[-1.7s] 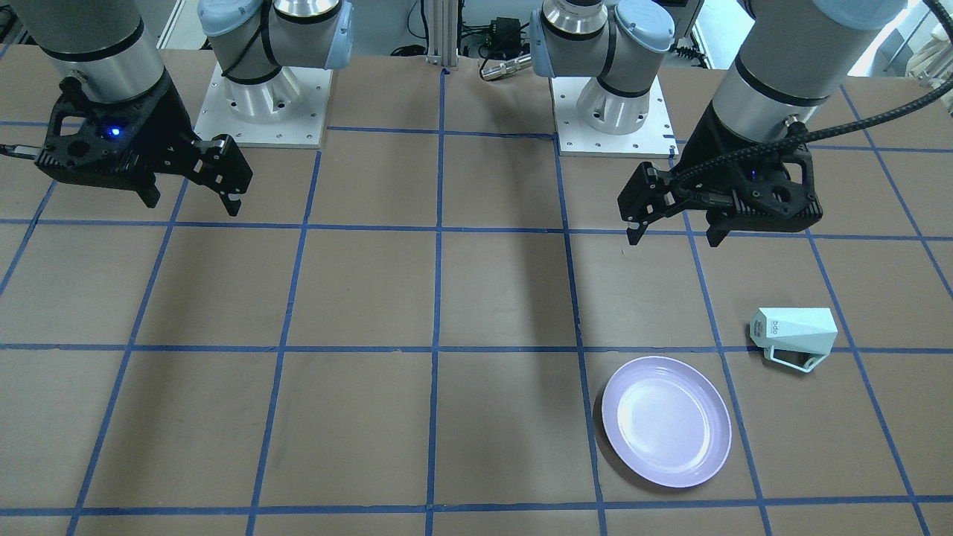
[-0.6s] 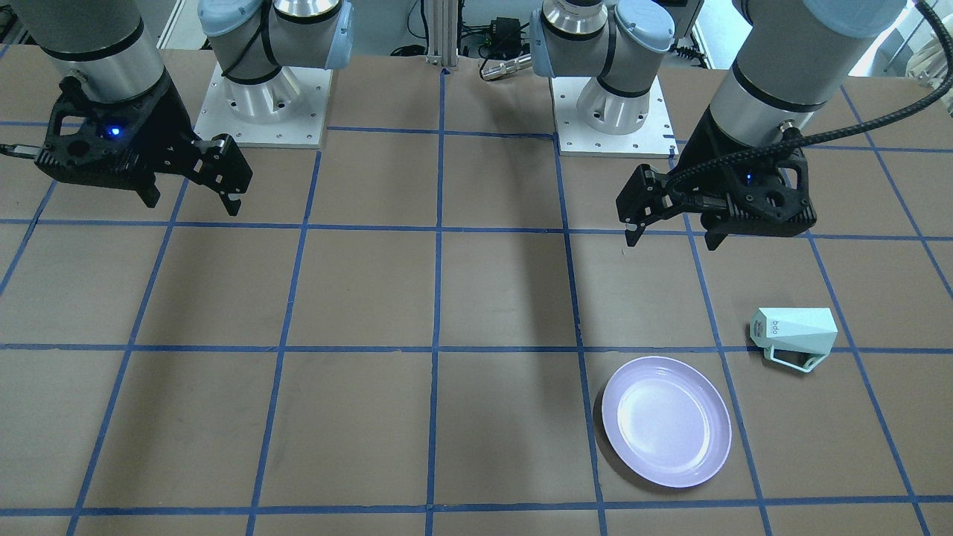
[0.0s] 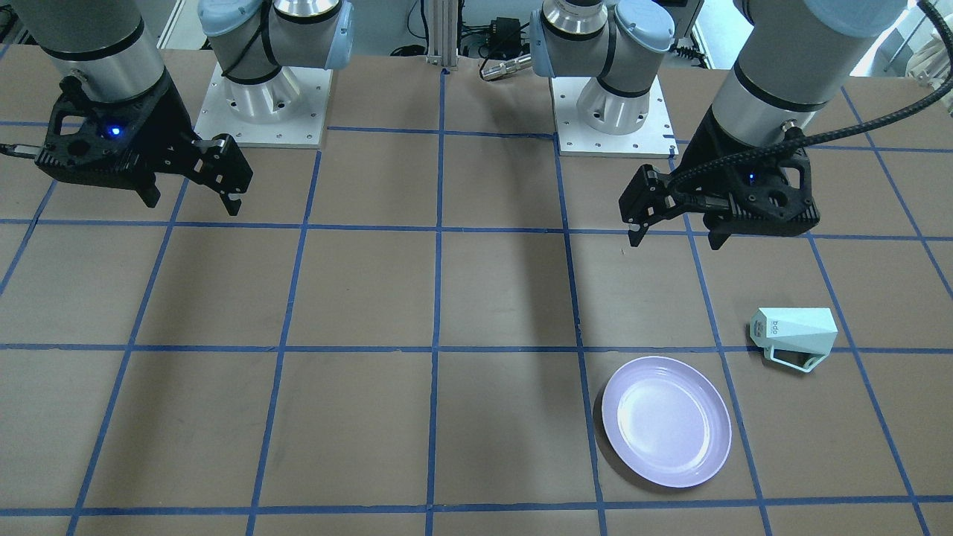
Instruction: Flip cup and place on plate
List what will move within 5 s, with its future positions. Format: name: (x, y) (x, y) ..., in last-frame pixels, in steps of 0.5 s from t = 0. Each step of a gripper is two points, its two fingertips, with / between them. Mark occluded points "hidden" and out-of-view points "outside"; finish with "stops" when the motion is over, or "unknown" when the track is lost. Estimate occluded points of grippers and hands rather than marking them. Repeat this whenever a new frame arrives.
robot's left gripper: (707, 245)/(634, 242) (707, 245)/(634, 242) (707, 245)/(634, 242) (707, 245)/(634, 242) (708, 245)/(635, 242) (760, 247)/(688, 244) (852, 253)/(788, 242) (906, 266)/(854, 251) (923, 277)/(880, 260) (920, 287)/(887, 270) (909, 295)/(888, 279)

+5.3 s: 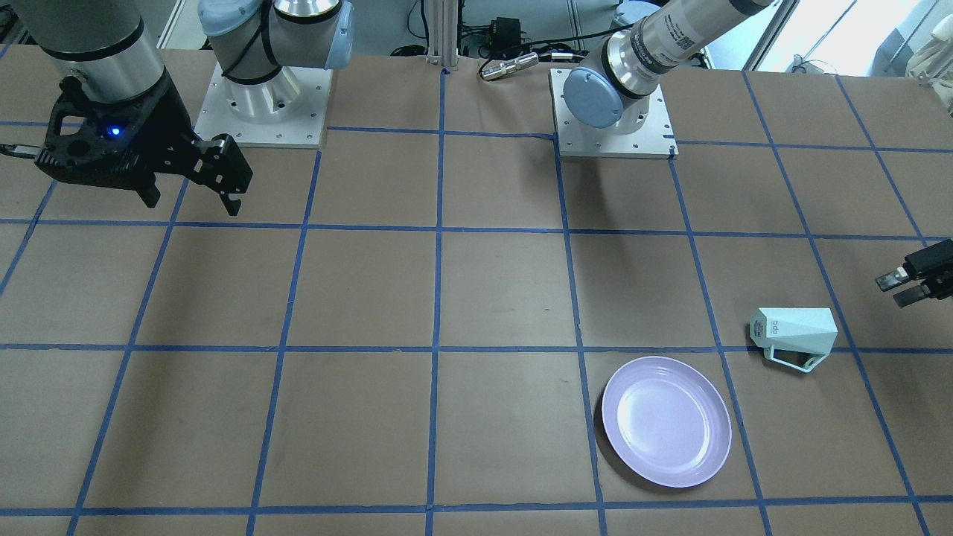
robot's left gripper: (896, 301)/(880, 286) (874, 313)/(863, 299) (862, 317)/(853, 301) (857, 318)/(852, 299) (845, 321)/(845, 299) (837, 324)/(839, 301) (827, 327)/(831, 302) (816, 334)/(821, 308) (806, 339)/(812, 313) (804, 339)/(810, 313) (800, 336)/(803, 321)

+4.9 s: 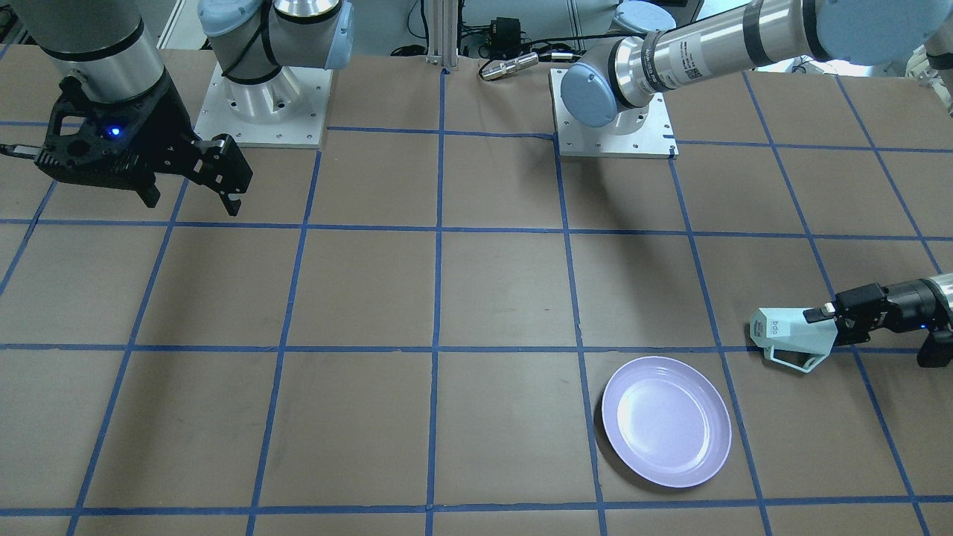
mint green faceted cup: (794, 333) (795, 334) (796, 335) (800, 336) (803, 336) (803, 334) (797, 331) (790, 328) (784, 334) (777, 341) (764, 356)
robot's left gripper: (802, 338)/(806, 317) (799, 331)/(800, 327) (800, 332)/(800, 328) (803, 330)/(803, 328) (803, 328)/(804, 326) (804, 326)/(804, 324) (794, 323)/(793, 320) (787, 319)/(786, 316) (775, 323)/(773, 321) (762, 330)/(759, 328) (751, 336)/(746, 335)

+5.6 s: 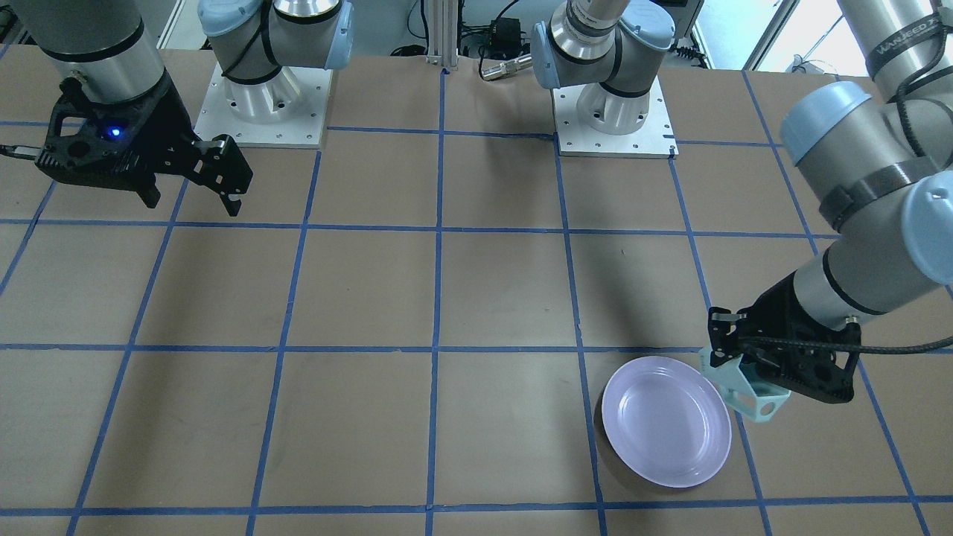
mint green faceted cup: (744, 380) (719, 397) (700, 408) (693, 410) (685, 411) (681, 410) stops
robot's left gripper: (721, 362)/(715, 360) (689, 386)/(683, 384) (668, 394)/(662, 392) (661, 397)/(655, 395) (656, 399)/(651, 397) (651, 400)/(646, 398) (649, 401)/(643, 399) (650, 400)/(640, 397) (673, 401)/(621, 383) (676, 395)/(619, 377) (680, 389)/(622, 373)

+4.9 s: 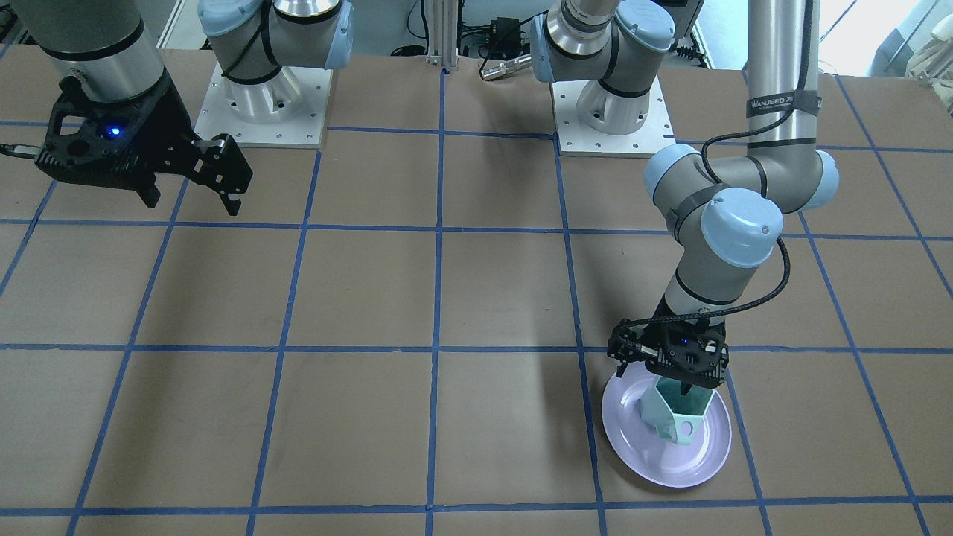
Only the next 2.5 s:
robot's left gripper: (679, 390)/(621, 374) (687, 380)/(626, 365) (701, 353)/(636, 341) (713, 311)/(645, 301) (742, 244)/(669, 235) (706, 219)/(633, 214)

